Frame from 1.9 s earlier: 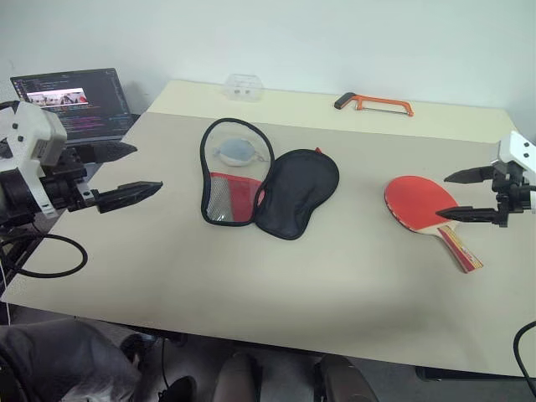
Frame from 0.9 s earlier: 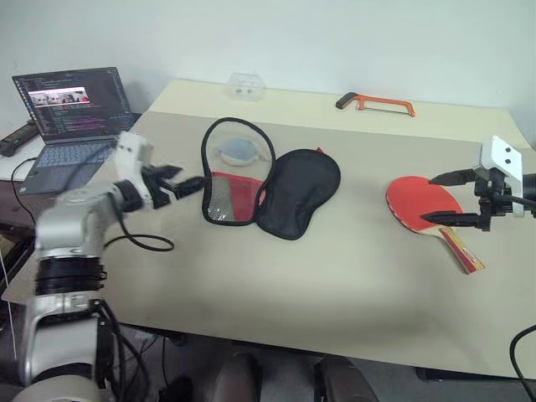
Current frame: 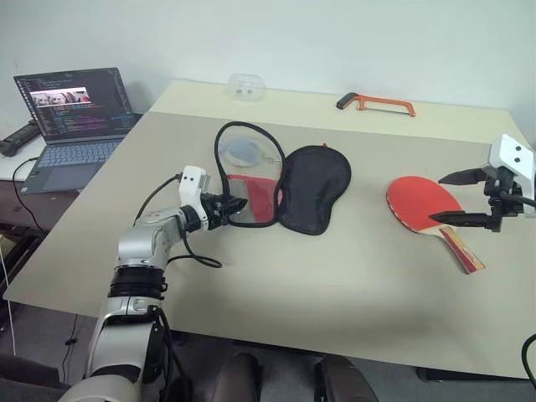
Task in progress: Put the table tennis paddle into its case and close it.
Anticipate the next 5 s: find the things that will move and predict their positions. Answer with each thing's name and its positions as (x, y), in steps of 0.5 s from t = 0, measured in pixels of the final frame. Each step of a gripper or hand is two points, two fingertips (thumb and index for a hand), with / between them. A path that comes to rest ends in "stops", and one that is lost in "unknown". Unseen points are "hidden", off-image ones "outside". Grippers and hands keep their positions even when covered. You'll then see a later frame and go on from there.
red and black paddle case: (281, 180) (301, 176) (322, 173) (332, 173) (322, 179) stops
red table tennis paddle: (430, 215) (430, 215) (430, 215) (430, 215) (430, 215) (430, 215) (429, 213) (428, 200) (427, 187) (371, 167) (345, 165)
blue and white plush keychain: (241, 152) (245, 151) (264, 142) (276, 137) (276, 137) (276, 137) (275, 137) (272, 137) stops
left gripper: (243, 200)/(248, 201) (266, 197)/(271, 198) (288, 191)/(292, 192) (297, 189)/(301, 190) (279, 190)/(287, 194) (258, 181)/(281, 199) (249, 174)/(267, 203) (244, 179)/(260, 209) (239, 184)/(254, 214) (236, 187)/(252, 216) (235, 193)/(251, 221)
right gripper: (438, 182)/(429, 216) (438, 179)/(429, 214) (435, 179)/(426, 214) (433, 180)/(423, 214) (435, 181)/(424, 214) (456, 190)/(432, 214) (470, 221)/(441, 232) (455, 214)/(436, 222) (440, 208)/(431, 212) (376, 190)/(370, 192) (345, 182)/(339, 185)

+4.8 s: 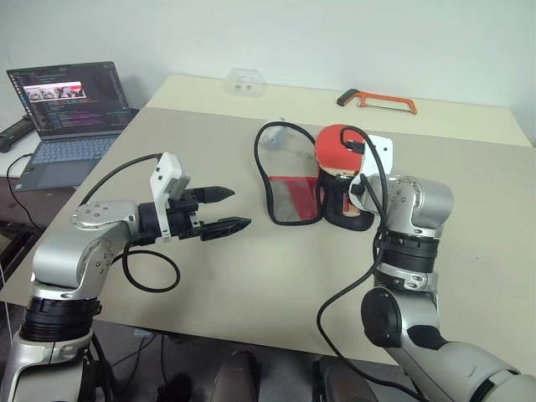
red and black paddle case: (321, 180) (321, 180) (321, 180) (321, 180) (321, 180) (321, 180) (323, 179) (337, 176) (354, 179) stops
red table tennis paddle: (344, 162) (345, 169) (345, 171) (345, 172) (344, 174) (346, 174) (350, 174) stops
left gripper: (235, 193)/(251, 220) (235, 194)/(252, 222) (232, 194)/(251, 222) (222, 187)/(243, 213) (212, 180)/(235, 204) (215, 179)/(234, 194) (257, 189)/(263, 195) (302, 188)/(305, 191) (346, 192)/(349, 195) (328, 173)/(329, 177) (263, 204)/(264, 208)
right gripper: (344, 180)/(338, 183) (347, 186)/(340, 188) (349, 186)/(340, 189) (355, 174)/(340, 181) (360, 162)/(339, 173) (367, 156)/(344, 177) (357, 161)/(342, 195) (357, 156)/(339, 188) (384, 128)/(356, 150) (392, 181)/(372, 174) (395, 223)/(380, 204)

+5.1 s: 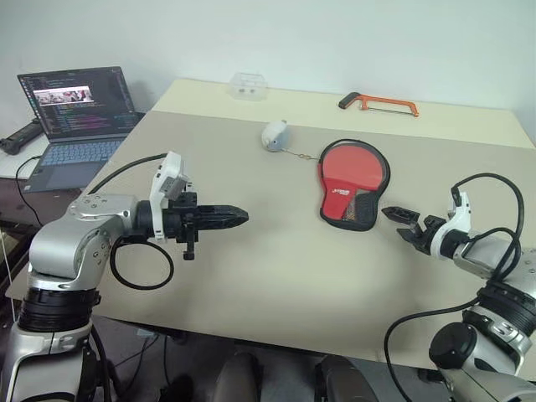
red and black paddle case: (353, 183) (348, 183) (338, 183) (334, 183) (335, 205) (333, 233) (331, 261) (329, 289) stops
red table tennis paddle: (353, 174) (347, 176) (337, 177) (334, 178) (333, 199) (331, 225) (328, 252) (326, 278) (329, 278) stops
blue and white plush keychain: (276, 135) (269, 137) (260, 140) (258, 141) (268, 143) (275, 156) (281, 172) (287, 188) (292, 187) stops
left gripper: (248, 214)/(249, 218) (239, 203)/(251, 230) (235, 203)/(250, 232) (233, 201)/(249, 231) (231, 204)/(246, 234) (229, 205)/(244, 235) (228, 207)/(243, 237) (227, 208)/(242, 238) (226, 203)/(241, 232) (244, 173)/(262, 199) (275, 158)/(292, 182)
right gripper: (396, 229)/(381, 209) (374, 225)/(366, 207) (355, 222)/(351, 206) (347, 220)/(345, 213) (345, 250)/(344, 245) (345, 286)/(344, 280) (345, 322)/(344, 316) (344, 358)/(343, 351) (386, 322)/(380, 343) (361, 250)/(344, 279) (329, 225)/(306, 248)

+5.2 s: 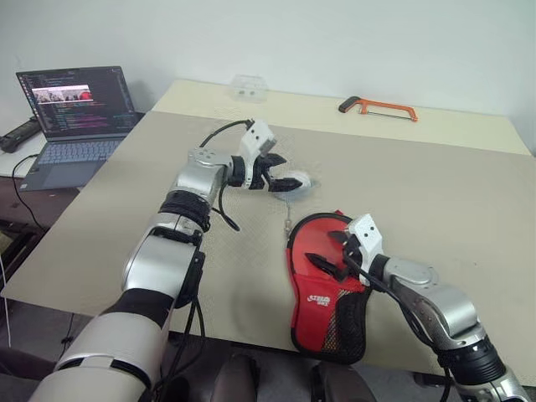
blue and white plush keychain: (294, 187) (294, 187) (294, 180) (313, 166) (348, 166) (362, 188) (351, 201) (342, 185) (347, 185) stops
white round object with black spots: hidden hidden (13, 122) (75, 115) (111, 155) (82, 195) (45, 196) hidden hidden hidden hidden
left gripper: (286, 161)/(302, 183) (289, 172)/(304, 196) (294, 176)/(301, 188) (314, 165)/(319, 174) (349, 165)/(352, 175) (362, 185)/(365, 195) (337, 184)/(339, 201) (289, 136)/(292, 173) (320, 210)/(336, 240) (325, 223)/(346, 249) (325, 223)/(346, 248)
right gripper: (327, 233)/(305, 255) (319, 236)/(297, 259) (316, 238)/(294, 262) (316, 238)/(293, 262) (317, 246)/(294, 271) (316, 250)/(293, 275) (317, 249)/(297, 275) (327, 246)/(314, 277) (375, 171)/(363, 209) (355, 163)/(351, 197) (340, 163)/(339, 198)
human hand: outside outside (9, 123)/(11, 99) (79, 132)/(83, 91) (106, 181)/(135, 147) (65, 220)/(127, 196) (29, 214)/(95, 199) outside outside outside (3, 188)/(29, 174)

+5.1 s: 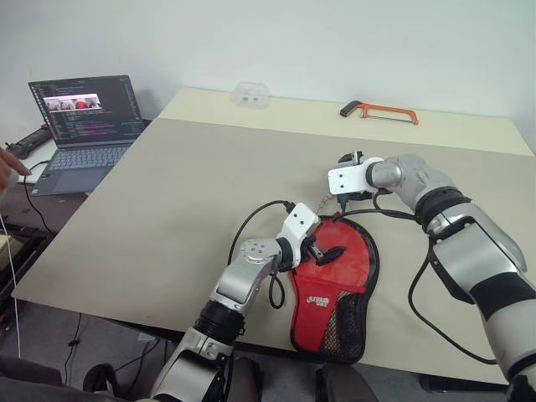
red and black paddle case: (332, 286) (332, 286) (332, 286) (332, 286) (337, 289) (332, 289) (333, 291) (339, 292) (344, 295) (347, 299) (345, 307)
red table tennis paddle: (331, 277) (331, 277) (331, 277) (331, 277) (336, 280) (332, 280) (332, 282) (338, 283) (343, 286) (345, 290) (344, 297)
blue and white plush keychain: (347, 185) (360, 185) (379, 186) (397, 186) (424, 211) (413, 213) (415, 215) (429, 229) (445, 273) (452, 339) (440, 382)
left gripper: (325, 223)/(346, 248) (323, 223)/(344, 248) (321, 223)/(343, 248) (319, 223)/(341, 248) (316, 227)/(338, 254) (348, 220)/(367, 252) (345, 236)/(362, 268) (348, 238)/(365, 269) (349, 240)/(366, 272) (348, 243)/(365, 276) (347, 246)/(364, 279)
right gripper: (338, 163)/(337, 198) (352, 169)/(351, 197) (371, 174)/(371, 195) (391, 179)/(390, 194) (415, 207)/(418, 221) (405, 209)/(407, 223) (406, 210)/(409, 225) (420, 225)/(424, 239) (439, 265)/(444, 279) (446, 328)/(453, 343) (435, 371)/(443, 387)
human hand: (3, 188)/(29, 174) (8, 225)/(41, 202) (12, 255)/(44, 233) (17, 285)/(48, 264) outside outside outside outside outside outside outside

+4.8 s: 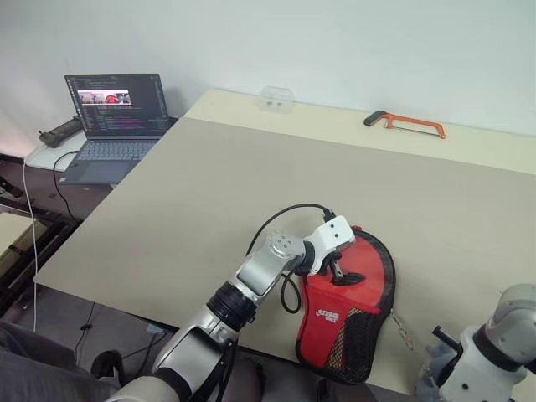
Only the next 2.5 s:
red and black paddle case: (347, 303) (343, 312) (361, 321) (358, 316) (355, 312) (353, 308)
red table tennis paddle: (345, 294) (342, 302) (358, 311) (356, 306) (353, 302) (351, 298)
blue and white plush keychain: (442, 375) (435, 392) hidden hidden hidden (429, 349)
left gripper: (348, 245)/(366, 278) (346, 247)/(361, 280) (346, 246)/(361, 279) (340, 243)/(355, 276) (334, 240)/(349, 272) (326, 227)/(335, 262)
right gripper: (438, 365)/(446, 380) (430, 380)/(438, 396) outside outside outside (425, 300)/(456, 348)

